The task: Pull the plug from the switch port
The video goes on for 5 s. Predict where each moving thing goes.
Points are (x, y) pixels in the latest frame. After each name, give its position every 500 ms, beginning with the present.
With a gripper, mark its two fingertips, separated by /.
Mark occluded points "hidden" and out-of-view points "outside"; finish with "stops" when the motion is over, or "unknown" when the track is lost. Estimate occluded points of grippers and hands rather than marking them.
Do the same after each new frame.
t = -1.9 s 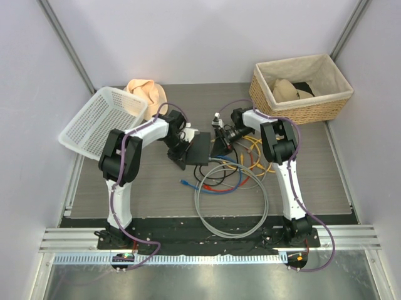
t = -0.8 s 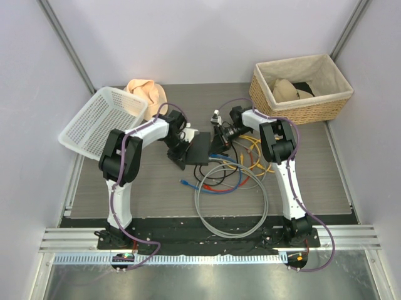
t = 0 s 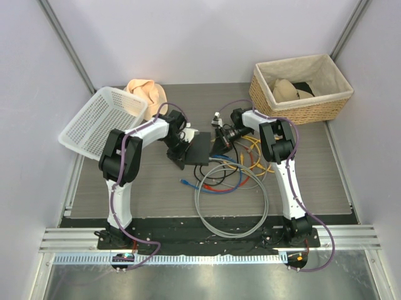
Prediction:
blue ethernet cable: (217, 178) (217, 178) (218, 178) (218, 178) (220, 176) (225, 168) (238, 156) (234, 157) stops
robot's left gripper: (183, 168)/(183, 168) (190, 154)/(190, 154) stops
robot's right gripper: (211, 156)/(211, 157) (211, 156)/(211, 157) (211, 156)/(212, 157) (213, 156)/(214, 157) (215, 157)/(216, 158) (237, 137)/(238, 137) (253, 125)/(255, 123) (231, 134)/(238, 126) (216, 158)/(219, 159) (213, 159)/(215, 161) (210, 158)/(212, 160)

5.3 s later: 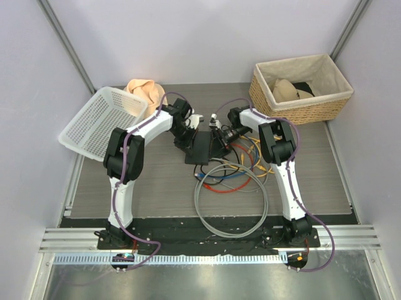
black network switch: (199, 148) (199, 148) (199, 148) (199, 148) (199, 148) (199, 148) (199, 148) (199, 148) (199, 148) (187, 145) (170, 142)
blue ethernet cable: (234, 157) (234, 157) (234, 157) (234, 157) (234, 157) (235, 158) (236, 158) (237, 157) (238, 154) (245, 147) (251, 143)
coiled grey ethernet cable: (231, 199) (231, 199) (231, 199) (231, 199) (231, 199) (232, 199) (233, 199) (236, 198) (243, 193) (255, 182) (263, 177)
yellow ethernet cable: (258, 154) (258, 154) (258, 154) (258, 154) (258, 154) (258, 154) (259, 155) (259, 154) (260, 151) (264, 146) (268, 144)
red ethernet cable: (231, 169) (231, 169) (231, 169) (231, 169) (231, 169) (231, 169) (232, 169) (233, 168) (234, 166) (245, 160) (256, 157)
black cable: (217, 164) (217, 164) (217, 164) (217, 164) (217, 164) (217, 164) (217, 164) (217, 163) (219, 161) (225, 153) (230, 144)
robot's left gripper: (192, 156)/(192, 156) (192, 156)/(192, 156) (192, 156)/(192, 156) (192, 156)/(192, 156) (192, 155)/(192, 155) (192, 155)/(192, 155) (192, 155)/(192, 155) (192, 155)/(192, 155) (210, 146)/(210, 146) (214, 149)/(214, 149) (183, 144)/(183, 144)
robot's right gripper: (209, 158)/(212, 160) (209, 158)/(211, 160) (209, 159)/(211, 160) (210, 159)/(211, 160) (211, 159)/(212, 160) (214, 158)/(215, 158) (225, 149)/(226, 148) (243, 166)/(244, 151) (242, 175)/(245, 160) (245, 164)/(253, 153) (258, 157)/(268, 148)

